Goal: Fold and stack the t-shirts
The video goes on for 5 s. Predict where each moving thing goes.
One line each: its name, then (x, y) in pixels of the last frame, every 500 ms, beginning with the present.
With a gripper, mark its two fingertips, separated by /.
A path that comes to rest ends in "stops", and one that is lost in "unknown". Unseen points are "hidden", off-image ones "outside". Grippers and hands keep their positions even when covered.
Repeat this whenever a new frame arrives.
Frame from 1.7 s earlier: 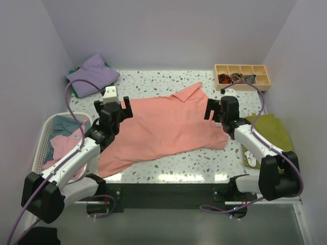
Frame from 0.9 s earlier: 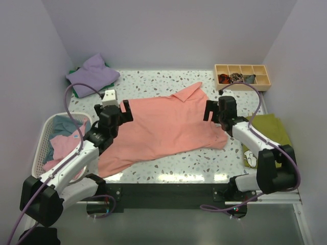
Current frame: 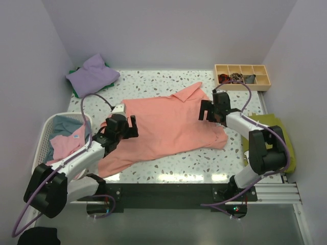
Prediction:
robot's left gripper: (121, 130)/(137, 129) (113, 126)/(130, 123) (111, 118)/(127, 113) (115, 118)/(129, 115) (119, 112)/(122, 111) (115, 112)/(125, 110) (114, 110)/(124, 108) (123, 103)/(127, 102) (122, 107)/(128, 106) (123, 109)/(125, 109) (122, 102)/(122, 102)
robot's right gripper: (200, 117)/(216, 119) (188, 97)/(202, 99) (188, 84)/(200, 89) (188, 83)/(199, 88) (191, 84)/(195, 86) (194, 85)/(195, 85) (194, 85)/(194, 85) (193, 83)/(193, 83) (193, 83)/(193, 83) (193, 84)/(193, 84) (199, 76)/(199, 76)

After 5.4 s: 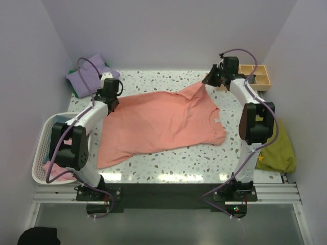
salmon pink t-shirt: (161, 124) (160, 130) (160, 131) (160, 132) (160, 132) (160, 128) (161, 122) (161, 118) (161, 118) (162, 117) (163, 114)
robot's left gripper: (108, 101)/(108, 101) (101, 115)/(101, 115) (101, 119)/(101, 119) (95, 123)/(105, 121) (113, 114)/(123, 111) (113, 115)/(122, 112) (116, 103)/(126, 101) (106, 107)/(116, 104) (111, 135)/(122, 131) (114, 143)/(119, 140) (116, 128)/(116, 128)
robot's right gripper: (204, 82)/(204, 82) (209, 96)/(209, 96) (209, 113)/(209, 113) (208, 107)/(216, 110) (200, 106)/(205, 109) (209, 107)/(214, 109) (209, 96)/(216, 99) (216, 90)/(228, 95) (213, 127)/(225, 133) (214, 131)/(216, 132) (214, 110)/(215, 111)

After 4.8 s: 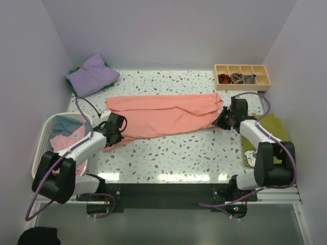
salmon pink t-shirt: (162, 116) (163, 109) (162, 108) (162, 108) (162, 108) (162, 108) (162, 108) (162, 108) (162, 108) (162, 107) (166, 111)
robot's left gripper: (115, 139)/(115, 139) (112, 118)/(112, 118) (109, 111)/(119, 108) (103, 113)/(114, 108) (102, 121)/(114, 116) stops
robot's right gripper: (214, 123)/(214, 124) (209, 91)/(210, 92) (201, 87)/(210, 92) (206, 100)/(213, 103) (203, 115)/(209, 117) (200, 112)/(200, 112) (204, 118)/(204, 118) (204, 125)/(211, 127) (200, 112)/(207, 115) (201, 109)/(202, 109) (208, 118)/(208, 118)

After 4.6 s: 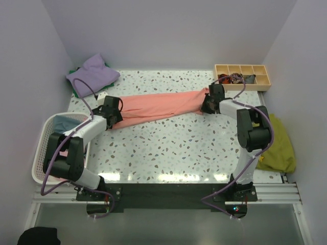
salmon pink t-shirt: (162, 107) (168, 113) (174, 120) (178, 127) (178, 132) (178, 132) (178, 132) (177, 132) (175, 133) (173, 137) (170, 140)
robot's left gripper: (103, 123)/(115, 118) (104, 120)/(117, 115) (106, 121)/(119, 117) (107, 124)/(120, 119) (107, 134)/(120, 130) (108, 137)/(118, 132) (112, 135)/(117, 132) (115, 131)/(115, 131) (118, 137)/(118, 137) (117, 152)/(117, 152) (105, 136)/(122, 128)
robot's right gripper: (202, 110)/(202, 110) (210, 122)/(210, 122) (211, 140)/(211, 140) (216, 164)/(216, 164) (216, 164)/(216, 164) (213, 158)/(213, 158) (211, 155)/(211, 156) (211, 155)/(211, 155) (212, 157)/(213, 157) (214, 161)/(214, 161) (210, 137)/(226, 144)

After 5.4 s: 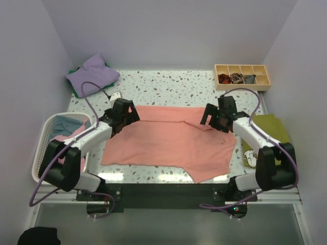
salmon pink t-shirt: (170, 140) (170, 139) (168, 122) (168, 119) stops
robot's left gripper: (120, 121)/(136, 116) (120, 120)/(134, 114) (120, 106)/(133, 100) (118, 108)/(132, 102) (107, 128)/(122, 120) (104, 149)/(118, 139) (104, 148)/(112, 142) (108, 144)/(109, 143) (110, 145)/(110, 145) (107, 144)/(107, 144) (106, 138)/(106, 138)
robot's right gripper: (201, 123)/(217, 128) (197, 117)/(212, 122) (191, 99)/(205, 103) (195, 104)/(210, 106) (207, 128)/(223, 134) (210, 146)/(226, 154) (209, 148)/(225, 156) (214, 145)/(218, 147) (216, 146)/(216, 147) (218, 149)/(218, 149) (219, 136)/(219, 136)

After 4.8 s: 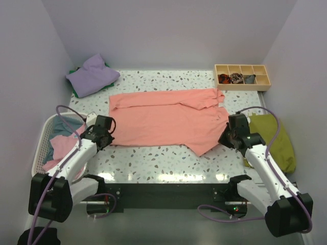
salmon pink t-shirt: (168, 120) (168, 116) (167, 112) stops
robot's left gripper: (106, 141)/(106, 141) (106, 128)/(106, 128) (108, 123)/(108, 123) (109, 118)/(110, 117) (102, 121)/(115, 114) (106, 119)/(119, 112) (106, 119)/(120, 112) stops
robot's right gripper: (220, 141)/(220, 141) (217, 128)/(217, 128) (214, 115)/(214, 115) (213, 104)/(214, 104) (205, 102)/(216, 107) (197, 111)/(205, 115) (191, 115)/(199, 119) (194, 120)/(202, 124) (196, 121)/(198, 122) (196, 112)/(197, 113) (189, 96)/(193, 97)

